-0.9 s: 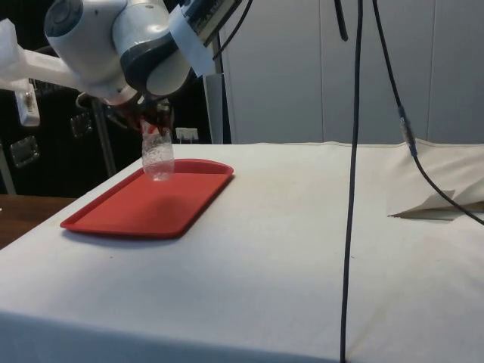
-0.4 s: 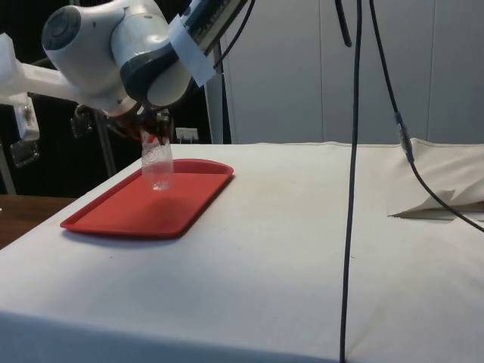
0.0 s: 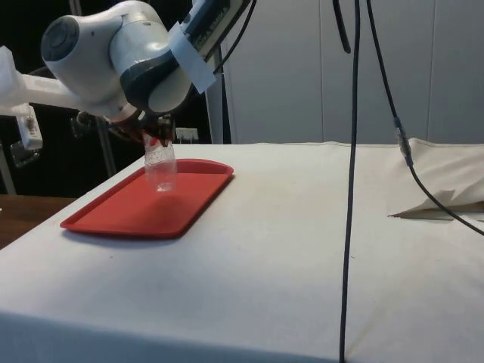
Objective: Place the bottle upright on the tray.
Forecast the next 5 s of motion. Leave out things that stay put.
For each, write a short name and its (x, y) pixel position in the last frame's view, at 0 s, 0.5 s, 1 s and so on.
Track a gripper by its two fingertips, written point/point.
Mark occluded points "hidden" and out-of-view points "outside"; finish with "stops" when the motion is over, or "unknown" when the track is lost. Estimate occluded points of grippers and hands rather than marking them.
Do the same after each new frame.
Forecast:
robot gripper: (165, 146)/(142, 143) (164, 148)/(142, 146) (166, 149)/(144, 147) (169, 152)/(146, 149) (170, 153)/(148, 150) (171, 154)/(148, 151) (173, 154)/(148, 152) (182, 152)/(141, 154) (182, 152)/(141, 154) (181, 154)/(139, 156) (179, 155)/(138, 157)

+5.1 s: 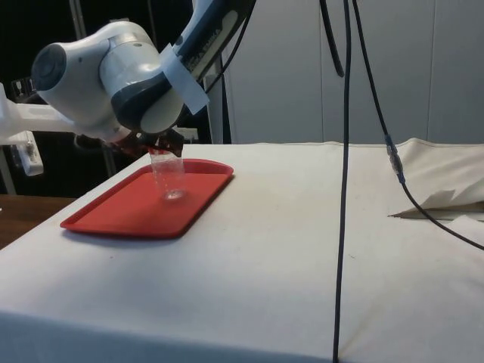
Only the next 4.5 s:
robot gripper: (179, 156)/(138, 157) (175, 154)/(134, 156) (171, 147)/(129, 149) (165, 138)/(124, 139) (162, 130)/(120, 131) (159, 124)/(118, 125) (158, 119)/(117, 119) (157, 111)/(116, 112) (155, 101)/(114, 103) (154, 95)/(112, 97)

